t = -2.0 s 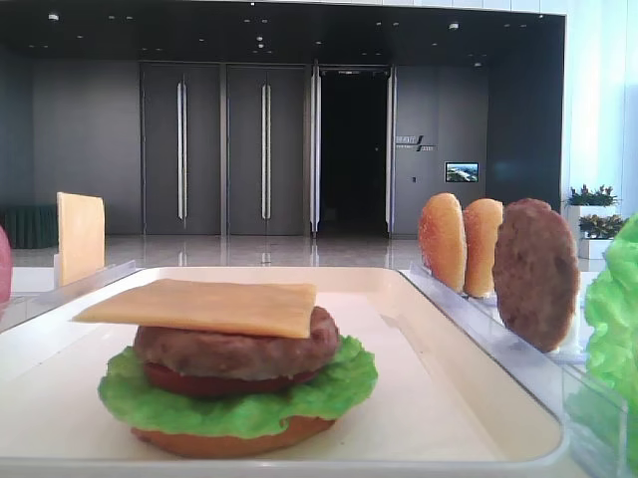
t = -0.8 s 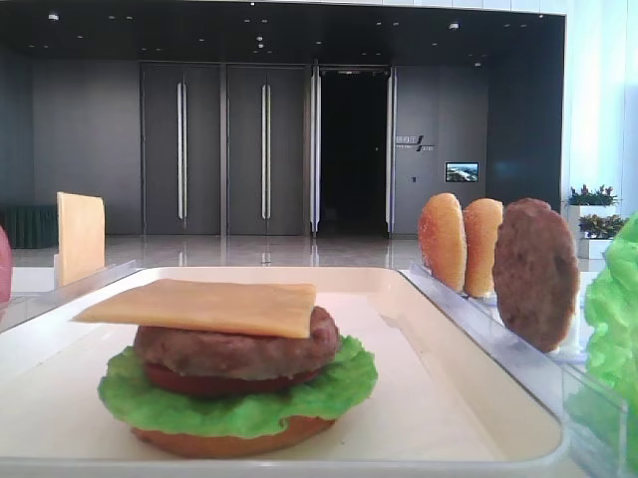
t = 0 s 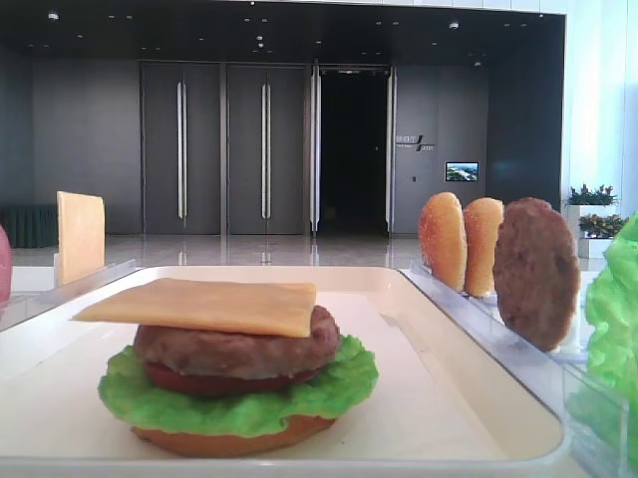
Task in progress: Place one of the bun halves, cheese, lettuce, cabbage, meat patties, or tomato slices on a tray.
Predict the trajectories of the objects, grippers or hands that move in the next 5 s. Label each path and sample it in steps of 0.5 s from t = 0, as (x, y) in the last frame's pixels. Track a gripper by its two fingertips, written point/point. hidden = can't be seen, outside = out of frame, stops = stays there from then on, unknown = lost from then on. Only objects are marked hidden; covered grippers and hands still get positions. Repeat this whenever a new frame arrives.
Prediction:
robot's right gripper: outside (620, 29)/outside (578, 61)/(616, 62) (503, 55)/(540, 59) (430, 79)/(474, 87) (403, 123)/(450, 134) (414, 164)/(460, 173) (413, 175)/(456, 183) (411, 188)/(454, 196) (411, 204)/(455, 211) (409, 203)/(453, 211)

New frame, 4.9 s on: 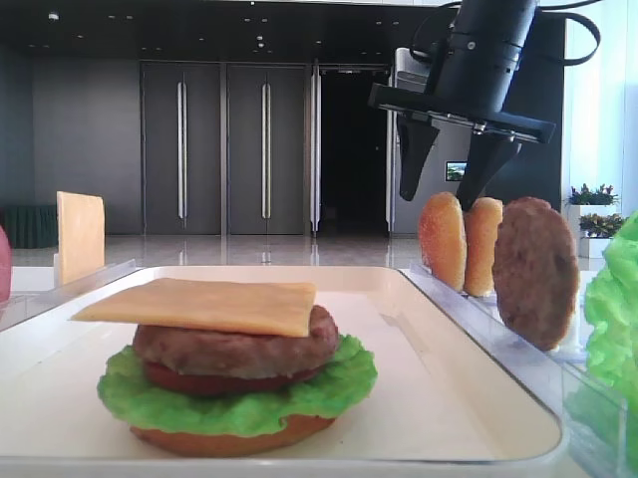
sesame top bun: (443, 242) (443, 242) (443, 242) (443, 243) (446, 231) (454, 194) (464, 154) (470, 122) (474, 78) (525, 26) (560, 13)
robot's right gripper: (410, 203)/(453, 210) (409, 206)/(452, 214) (407, 220)/(450, 227) (428, 225)/(452, 228) (430, 215)/(455, 218) (434, 160)/(458, 164) (443, 130)/(468, 135) (449, 98)/(475, 103) (448, 51)/(476, 58) outside outside

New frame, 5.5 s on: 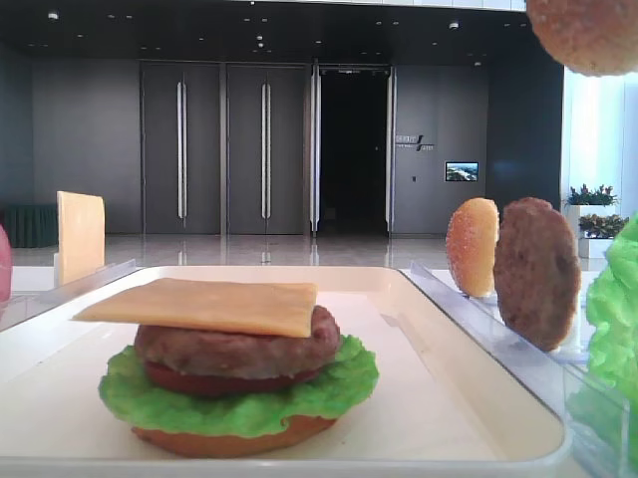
sesame top bun: (594, 0) (587, 10) (479, 4) hidden hidden hidden hidden (137, 11) (136, 21) (151, 55) (165, 95)
robot's right gripper: outside outside outside outside outside outside outside outside outside/(185, 17) outside/(199, 44) (194, 44)/(209, 100)

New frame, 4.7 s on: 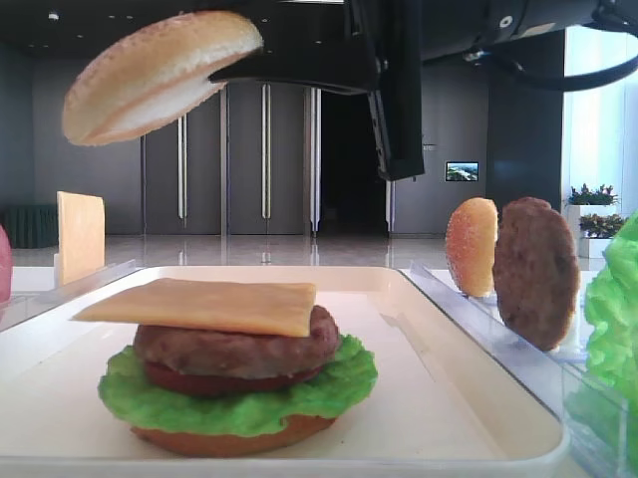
sesame top bun: (162, 78) (167, 108) (201, 153) (209, 180) (198, 186) (199, 199) (202, 212) (211, 224) (212, 226) (209, 229) (205, 226)
robot's right gripper: (188, 18)/(202, 72) (194, 45)/(209, 101) (211, 91)/(225, 141) (240, 121)/(253, 171) (224, 124)/(238, 177) (224, 129)/(239, 182) (227, 147)/(242, 199) (237, 161)/(252, 214) (237, 163)/(252, 215) (235, 151)/(255, 219) (232, 114)/(257, 202)

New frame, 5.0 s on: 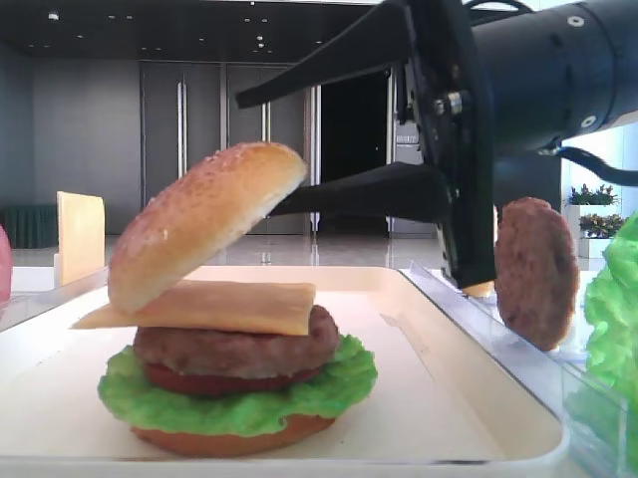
sesame top bun: (205, 226) (215, 242) (223, 251) (227, 262) (231, 274) (233, 280) stops
robot's right gripper: (232, 114)/(257, 202) (239, 117)/(274, 215) (248, 145)/(287, 238) (272, 152)/(316, 243) (277, 166)/(323, 252) (283, 94)/(326, 179) (515, 93)/(560, 132) outside outside outside outside

